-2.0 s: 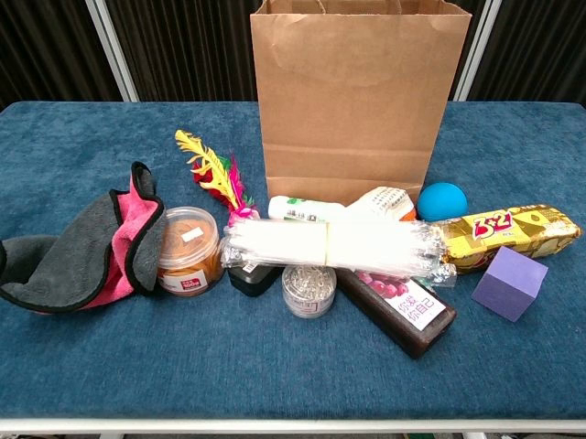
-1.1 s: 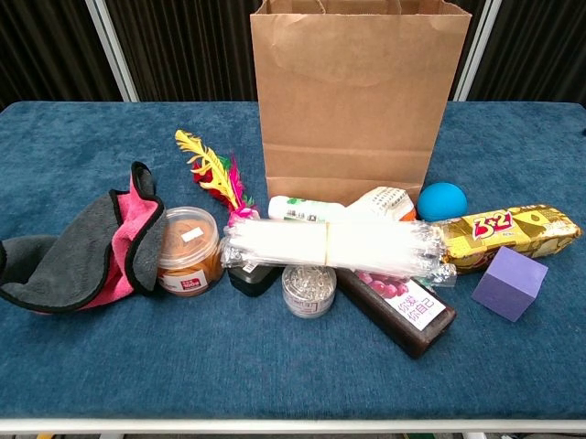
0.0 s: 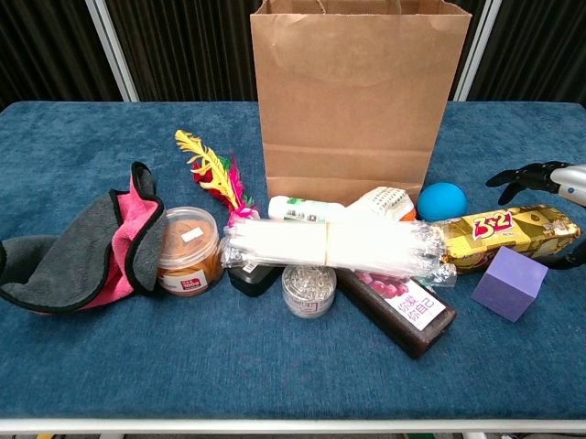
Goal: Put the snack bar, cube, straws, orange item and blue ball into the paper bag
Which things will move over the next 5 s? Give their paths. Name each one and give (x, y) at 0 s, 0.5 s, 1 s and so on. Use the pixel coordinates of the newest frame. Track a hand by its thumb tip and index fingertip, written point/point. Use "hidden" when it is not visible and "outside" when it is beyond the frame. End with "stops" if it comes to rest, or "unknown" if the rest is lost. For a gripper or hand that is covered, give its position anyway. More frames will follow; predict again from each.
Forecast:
gold snack bar pack: (505, 238) (505, 237) (507, 225) (510, 177) (515, 80) hidden hidden (328, 6) hidden hidden hidden
five-fingered robot hand: (535, 260)/(487, 184) (526, 251)/(492, 206) (527, 235)/(499, 197) (538, 191)/(510, 145) (562, 102)/(531, 37) outside outside outside outside outside outside

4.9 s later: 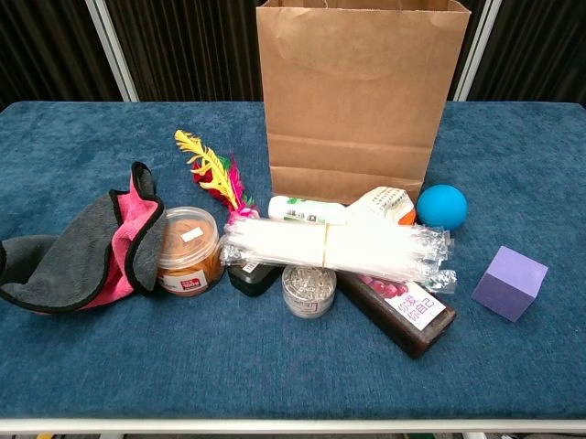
purple cube: (510, 284) (510, 284) (510, 284) (510, 284) (510, 284) (511, 277) (530, 177) hidden hidden hidden hidden
five-fingered robot hand: outside (580, 278)/(542, 167) (549, 298)/(519, 193) (525, 312)/(499, 210) (506, 306)/(484, 219) (509, 289)/(489, 230) (531, 196)/(510, 123) outside outside outside outside

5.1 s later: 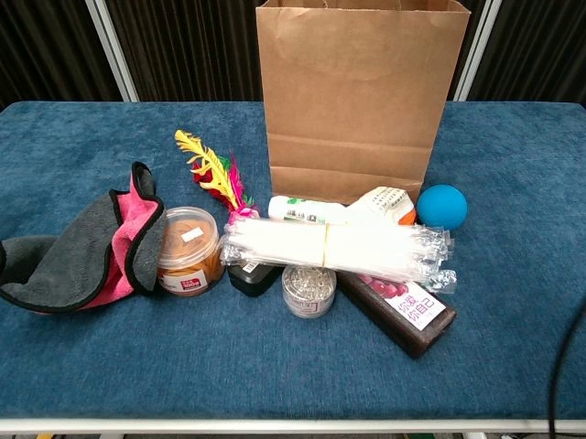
bundle of wrapped clear straws: (339, 249) (339, 249) (339, 249) (339, 249) (330, 243) (330, 147) (386, 11) hidden (385, 3) (377, 3) (336, 4)
five-fingered robot hand: outside (415, 184)/(371, 43) (327, 246)/(292, 140) (298, 270)/(268, 177) (291, 255)/(277, 202) (274, 195)/(263, 126) outside outside outside outside outside

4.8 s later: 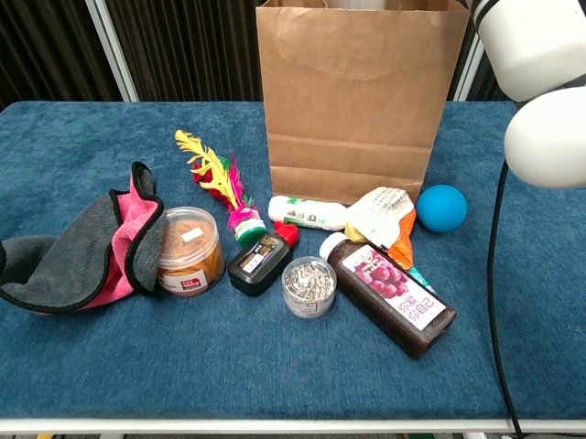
bundle of wrapped clear straws: (360, 4) (300, 4) stops
orange and white packet: (384, 222) (384, 222) (384, 222) (384, 222) (384, 222) (384, 222) (386, 225) (391, 226) (393, 210) (380, 177) hidden
five-fingered robot hand: outside outside outside (516, 217)/(453, 145) (458, 226)/(370, 164) (429, 235)/(339, 184) (417, 239)/(344, 198) (408, 239)/(357, 210) (399, 222)/(371, 200) (386, 192)/(363, 168) outside

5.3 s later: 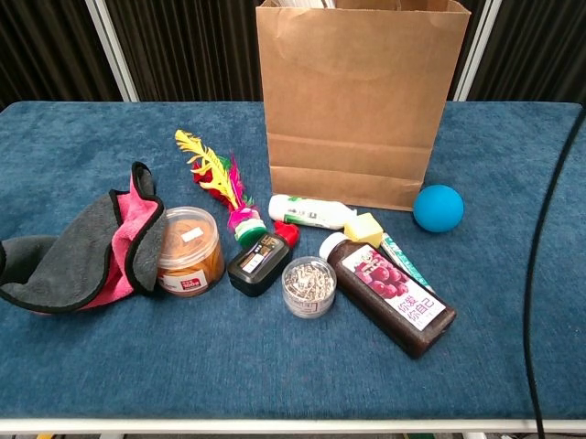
orange and white packet: hidden hidden (348, 3) (370, 5) hidden hidden hidden hidden hidden hidden hidden
five-fingered robot hand: outside outside outside outside outside outside (536, 94)/(546, 26) (485, 204)/(499, 131) (456, 219)/(469, 147) (439, 227)/(449, 159) (437, 227)/(444, 168)

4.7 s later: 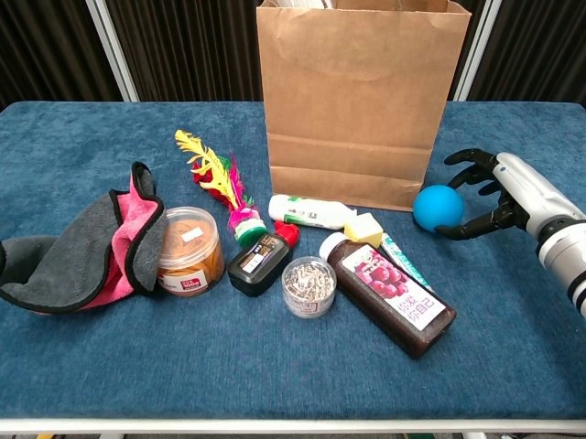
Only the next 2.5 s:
blue ball: (438, 209) (440, 205) (464, 171) (528, 79) hidden hidden
five-fingered robot hand: (437, 229)/(446, 162) (437, 225)/(443, 171) (457, 196)/(464, 144) (519, 114)/(532, 42) outside outside

